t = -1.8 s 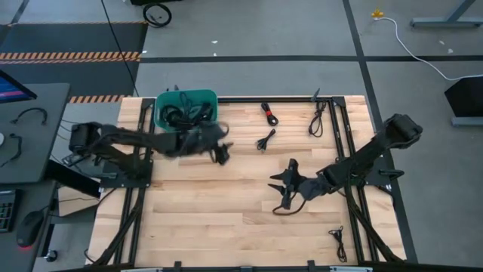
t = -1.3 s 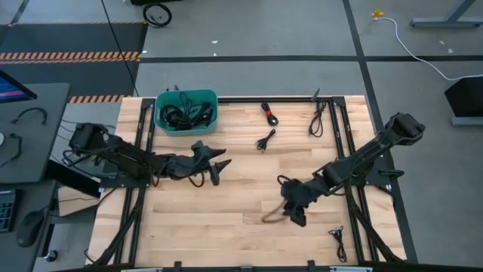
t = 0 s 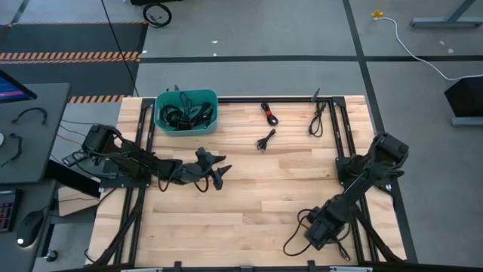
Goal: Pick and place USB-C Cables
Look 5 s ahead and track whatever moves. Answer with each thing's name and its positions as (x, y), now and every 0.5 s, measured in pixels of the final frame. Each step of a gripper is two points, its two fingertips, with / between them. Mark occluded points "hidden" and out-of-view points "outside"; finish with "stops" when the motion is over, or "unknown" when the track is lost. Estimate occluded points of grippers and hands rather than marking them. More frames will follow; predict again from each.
thin black bundled cable: (340, 244) (296, 214) (258, 187) (247, 175) (246, 171) (222, 150) (192, 125) (178, 116) (175, 117) stops
robot's left gripper: (227, 157)/(232, 165) (229, 161)/(233, 169) (237, 177)/(236, 188) (244, 167)/(245, 181) (245, 169)/(246, 172) (223, 155)/(224, 156) (182, 107)/(182, 107) (172, 113)/(173, 113) (168, 110)/(175, 112) (175, 104)/(177, 105) (179, 109)/(179, 109)
robot's right gripper: (331, 241)/(336, 236) (292, 218)/(293, 217) (252, 184)/(253, 182) (241, 172)/(241, 171) (241, 173)/(242, 169) (251, 161)/(256, 153) (255, 163)/(258, 156) (254, 163)/(258, 155) (254, 163)/(258, 155) (254, 165)/(258, 157) (259, 166)/(263, 158)

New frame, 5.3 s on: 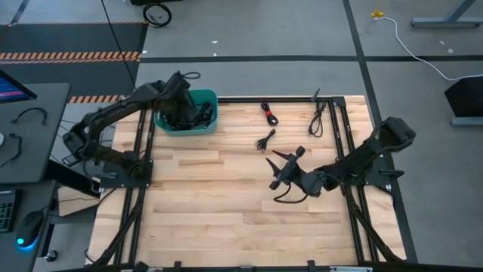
small black bundled cable: (265, 140) (265, 140) (265, 140) (253, 153) (242, 165) (236, 171) (229, 164) (204, 130) (194, 113) hidden hidden
robot's left gripper: (181, 105)/(185, 107) (222, 137)/(225, 142) (234, 168)/(235, 173) (233, 169)/(235, 174) (234, 171)/(235, 177) (236, 166)/(238, 182) (238, 169)/(238, 172) (208, 118)/(210, 120) (202, 105)/(204, 106) (210, 107)/(215, 109) (219, 121)/(224, 128)
robot's right gripper: (266, 157)/(272, 150) (272, 152)/(275, 146) (268, 140)/(268, 133) (268, 143)/(268, 142) (246, 173)/(246, 172) (232, 175)/(232, 175) (233, 178)/(232, 176) (248, 169)/(248, 164) (248, 173)/(248, 168) (250, 173)/(250, 169) (272, 154)/(273, 151)

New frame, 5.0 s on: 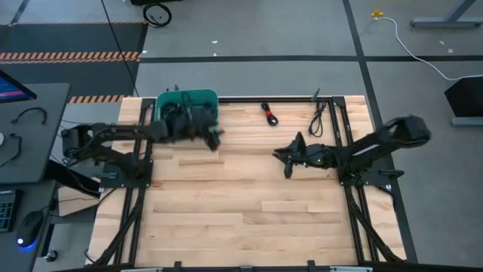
long black looped cable: (317, 120) (317, 120) (317, 120) (316, 124) (309, 131) (254, 143) (242, 159) (238, 155) (226, 163) (198, 110) (198, 112)
robot's left gripper: (219, 121)/(224, 128) (225, 151)/(229, 159) (224, 154)/(228, 161) (224, 158)/(228, 166) (224, 159)/(228, 166) (224, 159)/(228, 167) (232, 157)/(234, 170) (253, 160)/(255, 172) (240, 161)/(240, 162) (200, 114)/(200, 115) (193, 119)/(197, 120)
robot's right gripper: (272, 154)/(273, 151) (305, 123)/(308, 121) (310, 116)/(319, 114) (310, 125)/(316, 123) (300, 132)/(301, 132) (256, 148)/(256, 148) (247, 165)/(247, 165) (240, 161)/(240, 161) (244, 161)/(243, 153) (254, 156)/(254, 148) (254, 159)/(253, 151)

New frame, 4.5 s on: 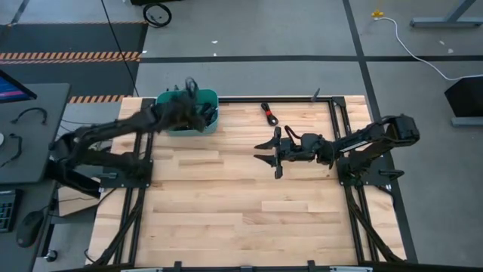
black cable with red strap: (269, 114) (269, 114) (269, 114) (269, 114) (269, 114) (269, 114) (269, 114) (269, 114) (268, 114) (254, 134) (244, 168)
robot's left gripper: (200, 114)/(200, 115) (193, 119)/(197, 120) (188, 101)/(194, 104) (194, 109)/(197, 110) (202, 112)/(202, 112) (194, 118)/(194, 118) (198, 115)/(202, 120) (218, 125)/(224, 133) (232, 151)/(238, 158) (226, 159)/(230, 165) (231, 168)/(232, 178)
robot's right gripper: (254, 156)/(254, 148) (254, 159)/(253, 151) (254, 159)/(253, 152) (254, 161)/(253, 153) (254, 163)/(253, 156) (254, 164)/(254, 156) (257, 144)/(259, 138) (271, 122)/(277, 116) (267, 124)/(272, 119) (259, 139)/(260, 137) (249, 171)/(249, 170)

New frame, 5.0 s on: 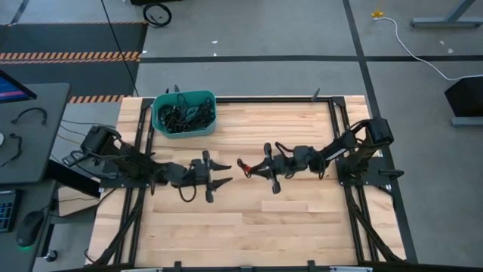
black cable with red strap: (244, 168) (238, 165) (231, 163) (224, 161) (197, 137) (175, 118) stops
robot's left gripper: (231, 168)/(232, 178) (243, 164)/(244, 180) (248, 173)/(249, 176) (232, 157)/(233, 159) (198, 121)/(200, 122) (173, 108)/(175, 108) (170, 108)/(179, 111) (182, 114)/(190, 119) (191, 134)/(193, 141) (182, 141)/(183, 147) (188, 145)/(188, 149)
robot's right gripper: (249, 171)/(249, 170) (242, 176)/(242, 175) (242, 178)/(242, 176) (241, 171)/(241, 161) (243, 166)/(244, 155) (243, 166)/(244, 155) (249, 165)/(251, 154) (278, 160)/(279, 156) (295, 150)/(295, 150) stops

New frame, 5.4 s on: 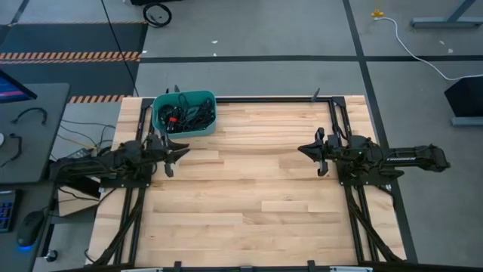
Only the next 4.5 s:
robot's right gripper: (298, 148)/(298, 148) (311, 146)/(310, 145) (323, 147)/(323, 146) (323, 146)/(322, 146) (319, 147)/(319, 146) (302, 162)/(302, 161) stops

